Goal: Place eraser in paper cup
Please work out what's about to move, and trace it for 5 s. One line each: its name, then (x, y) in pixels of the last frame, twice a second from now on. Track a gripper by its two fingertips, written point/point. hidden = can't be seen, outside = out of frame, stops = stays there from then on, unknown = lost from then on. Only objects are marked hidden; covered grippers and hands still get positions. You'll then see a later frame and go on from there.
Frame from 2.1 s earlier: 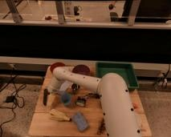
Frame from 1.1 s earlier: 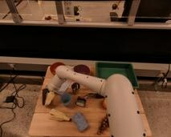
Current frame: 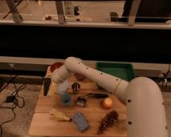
robot's right gripper: (45, 88)/(45, 82) (58, 87)/(57, 77) (67, 84)/(67, 74) (76, 83)/(77, 73) (79, 82)/(80, 73) (83, 82)/(85, 72) (82, 85)/(85, 69) (66, 83)/(67, 73) (48, 83)/(48, 82) (47, 82)/(47, 81) (63, 79)/(63, 78)

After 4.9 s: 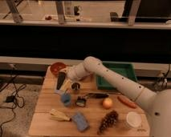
robot's right gripper: (59, 80)/(60, 79) (75, 76)/(75, 75) (74, 76)/(74, 75) (78, 73)/(78, 72) (91, 66)/(91, 65) (102, 64)/(102, 63) (105, 64)/(105, 63) (107, 63)/(108, 62) (113, 63)/(114, 62) (120, 66)/(121, 65) (120, 66)/(120, 65)

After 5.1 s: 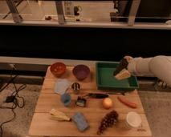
robot's right gripper: (120, 66)/(120, 65) (125, 68)/(126, 67) (131, 74)/(131, 73) (132, 76)/(133, 75) (134, 78)/(135, 77) (143, 84)/(144, 83) (147, 95)/(148, 94) (148, 105)/(148, 104) (148, 105)/(148, 104) (146, 113)/(146, 111) (143, 115)/(143, 113)

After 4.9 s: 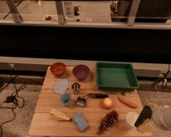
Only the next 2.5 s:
robot's right gripper: (144, 115)/(144, 113) (141, 115)/(141, 114) (140, 118)/(141, 116) (139, 120)/(139, 119) (133, 122)/(133, 121) (129, 121)/(129, 120)

